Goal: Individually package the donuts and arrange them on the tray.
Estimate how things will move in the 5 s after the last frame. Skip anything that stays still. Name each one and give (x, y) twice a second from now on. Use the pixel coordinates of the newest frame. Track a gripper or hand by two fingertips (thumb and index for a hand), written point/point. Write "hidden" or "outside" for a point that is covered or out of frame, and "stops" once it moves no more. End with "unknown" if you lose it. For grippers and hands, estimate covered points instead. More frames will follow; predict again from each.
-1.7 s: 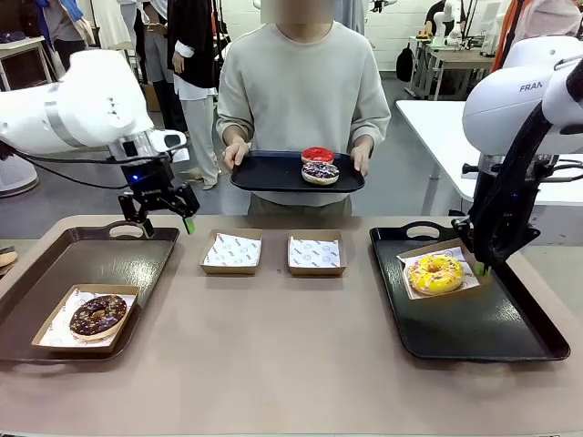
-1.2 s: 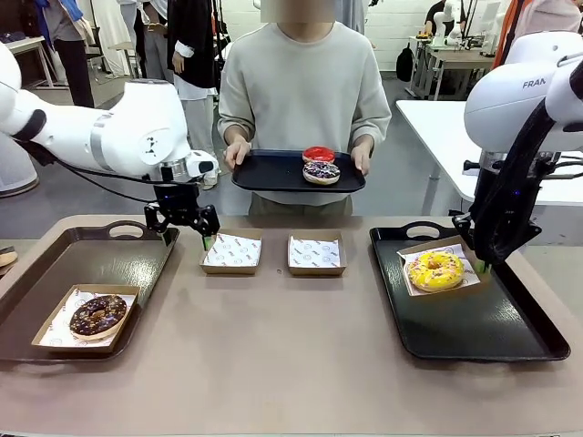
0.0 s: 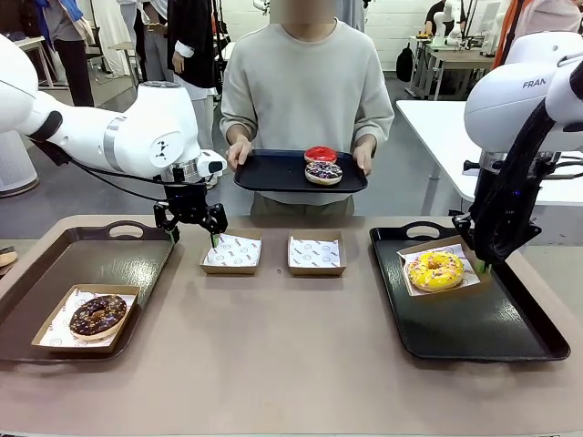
yellow sprinkled donut: (435, 271) (433, 284) (431, 297) (431, 303) (430, 307) (430, 308) (433, 315) stops
paper-lined cardboard box: (444, 268) (441, 282) (439, 295) (440, 300) (438, 304) (437, 306) (440, 313) stops
paper-lined cardboard box: (232, 252) (232, 252) (232, 252) (232, 252) (232, 252) (232, 252) (232, 252) (232, 252) (230, 253) (232, 246) (237, 217)
robot's left gripper: (214, 245)/(177, 241) (210, 241)/(174, 238) (216, 236)/(180, 235) (220, 240)/(185, 238) (220, 242)/(185, 241) (220, 244)/(185, 242) (211, 249)/(196, 249) (208, 250)/(203, 250) (206, 250)/(206, 250) (206, 239)/(205, 239) (210, 211)/(210, 211)
robot's right gripper: (484, 270)/(483, 270) (478, 279)/(477, 279) (478, 293)/(478, 293) (477, 300)/(477, 300) (476, 304)/(475, 304) (475, 306)/(475, 306) (500, 302)/(453, 301) (497, 304)/(453, 303) (500, 303)/(450, 301) (513, 292)/(465, 280) outside/(567, 245)

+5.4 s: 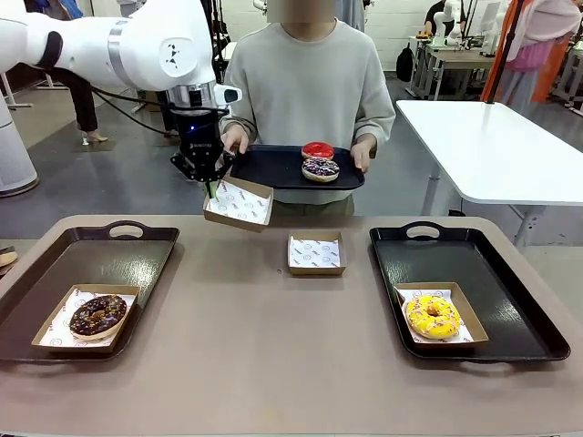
paper-lined cardboard box: (240, 203) (242, 198) (242, 199) (242, 199) (242, 201) (242, 202) (242, 202) (242, 202) (242, 202) (220, 202) (166, 201)
red glazed donut: (317, 152) (315, 153) (307, 156) (275, 168) (253, 189) (248, 201) (249, 201) (249, 201) (249, 201) (227, 201) (174, 201)
dark donut with purple-white sprinkles: (320, 169) (318, 171) (316, 172) (318, 173) (319, 174) (317, 173) (313, 173) (307, 175) (305, 175) (310, 174) (316, 173)
small black handleless tray: (297, 168) (295, 169) (294, 171) (295, 172) (297, 173) (295, 173) (290, 173) (285, 175) (283, 175) (288, 174) (294, 173)
hand on the left: (241, 152)/(229, 157) (299, 142)/(314, 133) (299, 161)/(324, 159) (283, 167)/(297, 164) (267, 182)/(276, 188) (248, 174)/(248, 184) (229, 160)/(222, 168) (224, 165)/(216, 172) (221, 167)/(215, 174) (225, 167)/(219, 173) (233, 167)/(225, 172)
hand on the right: (358, 167)/(364, 172) (356, 168)/(362, 173) (354, 168)/(360, 174) (355, 168)/(361, 173) (356, 168)/(362, 173) (355, 168)/(361, 174) (351, 169)/(357, 175) (346, 171)/(352, 177) (344, 172)/(350, 178) (349, 171)/(355, 178) (355, 170)/(362, 178)
robot's left gripper: (211, 195)/(210, 195) (214, 189)/(213, 189) (214, 190)/(213, 190) (214, 190)/(213, 190) (214, 190)/(213, 190) (214, 190)/(213, 190) (214, 190)/(213, 190) (214, 190)/(213, 190) (214, 190)/(213, 190) (202, 184)/(202, 184) (139, 185)/(139, 185)
robot's right gripper: outside outside outside outside outside outside outside outside outside outside (503, 217)/(485, 181)

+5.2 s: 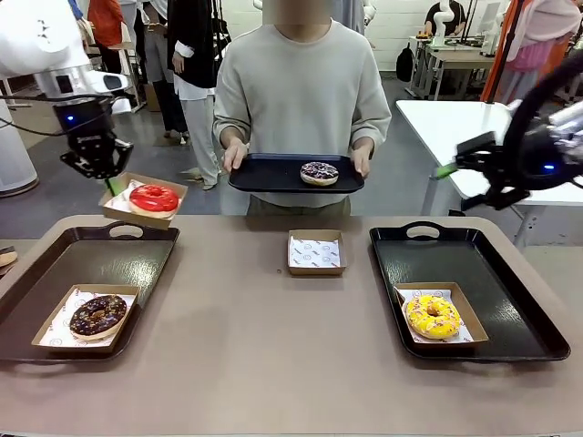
paper-lined cardboard box: (144, 201) (118, 211) (117, 212) (117, 216) (117, 224) (116, 232) (113, 238) (111, 243) (112, 244) (114, 247) (116, 248)
red glazed donut: (153, 201) (128, 212) (127, 214) (127, 217) (127, 225) (126, 233) (122, 239) (120, 244) (121, 245) (123, 247) (125, 248)
robot's left gripper: (117, 193)/(116, 193) (88, 204)/(87, 204) (88, 206)/(87, 206) (87, 206)/(87, 206) (89, 211)/(88, 211) (91, 227)/(91, 227) (85, 232)/(84, 232) (86, 233)/(85, 233) (86, 234)/(86, 234) (89, 239)/(89, 239) (91, 240)/(90, 240)
robot's right gripper: (464, 208)/(440, 177) (405, 212)/(373, 196) (398, 218)/(366, 203) (399, 217)/(366, 203) (383, 224)/(348, 216) (366, 226)/(330, 221) (357, 235)/(321, 231) (363, 249)/(327, 245) (362, 253)/(326, 251) stops

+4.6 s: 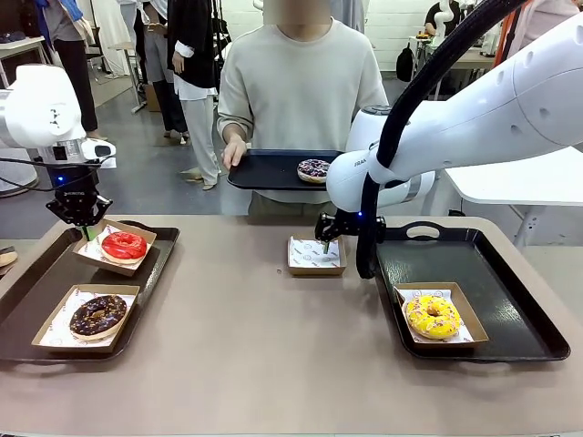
paper-lined cardboard box: (316, 253) (316, 253) (316, 253) (317, 253) (320, 254) (321, 254) (320, 234) (321, 211) (318, 215) stops
dark donut with purple-white sprinkles: (316, 171) (317, 171) (317, 171) (316, 171) (315, 170) (314, 169) (314, 169) (313, 168) (313, 169) (312, 170) (307, 155)
hand on the left: (235, 165)/(228, 169) (236, 165)/(229, 169) (235, 165)/(228, 169) (235, 164)/(227, 169) (234, 164)/(227, 168) (233, 163)/(226, 168) (234, 163)/(225, 169) (235, 162)/(224, 170) (261, 155)/(259, 165) (301, 177)/(330, 169) (293, 161)/(325, 148)
robot's left gripper: (90, 239)/(89, 239) (90, 240)/(90, 240) (100, 240)/(80, 240) (104, 238)/(75, 238) (106, 237)/(70, 236) (107, 234)/(68, 235) (86, 192)/(55, 213) outside outside outside outside
robot's right gripper: (363, 254)/(327, 251) (366, 253)/(330, 250) (360, 256)/(335, 255) (353, 259)/(339, 258) (347, 259)/(344, 259) (345, 258)/(345, 258) (342, 231)/(341, 231) (349, 215)/(348, 215) (347, 218)/(347, 218) stops

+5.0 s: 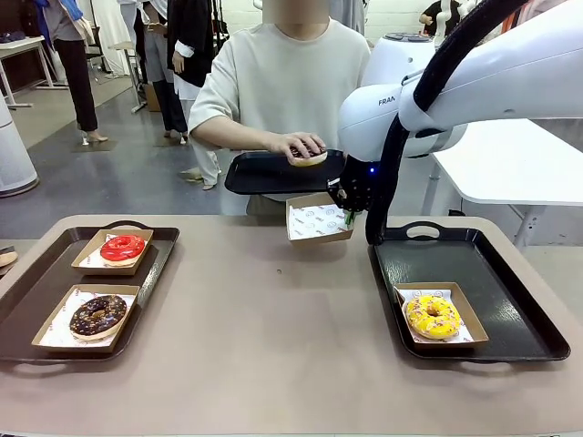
paper-lined cardboard box: (319, 218) (319, 219) (319, 220) (319, 220) (332, 218) (364, 221) (396, 235) (421, 247) (419, 246) stops
dark donut with purple-white sprinkles: (307, 155) (310, 197) (312, 222) (312, 221) (325, 219) (356, 221) (387, 236) (412, 247) stops
small black handleless tray: (291, 172) (291, 174) (289, 175) (283, 176) (276, 177) (283, 174) (308, 169) (338, 161) (387, 146) (426, 142) (455, 151)
hand on the left: (293, 161)/(325, 148) (314, 188)/(328, 196) (312, 185)/(313, 201) (262, 163)/(257, 171) (217, 173)/(209, 178) (225, 172)/(218, 177) (253, 170)/(249, 178) (290, 167)/(287, 176) (358, 159)/(350, 166) (414, 157)/(405, 164) (447, 165)/(443, 173)
hand on the right: (352, 167)/(358, 173) (351, 168)/(357, 174) (350, 168)/(356, 174) (345, 169)/(351, 175) (338, 171)/(345, 177) (344, 167)/(348, 172) (363, 157)/(363, 162) (384, 144)/(379, 149) (407, 124)/(399, 130) (420, 116)/(413, 123) (440, 127)/(440, 130)
robot's right gripper: (349, 222)/(348, 222) (349, 222)/(348, 222) (349, 222)/(348, 222) (349, 222)/(348, 222) (350, 222)/(350, 222) (423, 214)/(422, 214) (467, 240)/(466, 240) (451, 250)/(450, 250) (450, 248)/(449, 248) (451, 249)/(450, 249) (449, 253)/(449, 253)

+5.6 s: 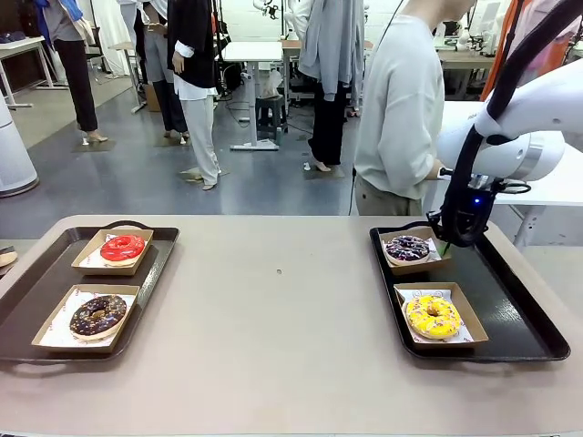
hand on the left: (487, 174)/(489, 183) (499, 175)/(499, 184) (510, 176)/(508, 185) stops
robot's right gripper: (443, 253)/(442, 253) (448, 254)/(436, 252) (462, 254)/(430, 248) (472, 254)/(433, 248) (494, 266)/(451, 260) (504, 276)/(458, 271) (498, 269)/(456, 262) (512, 237)/(499, 209) (533, 273)/(536, 240) (545, 268)/(552, 234) (543, 265)/(551, 231)

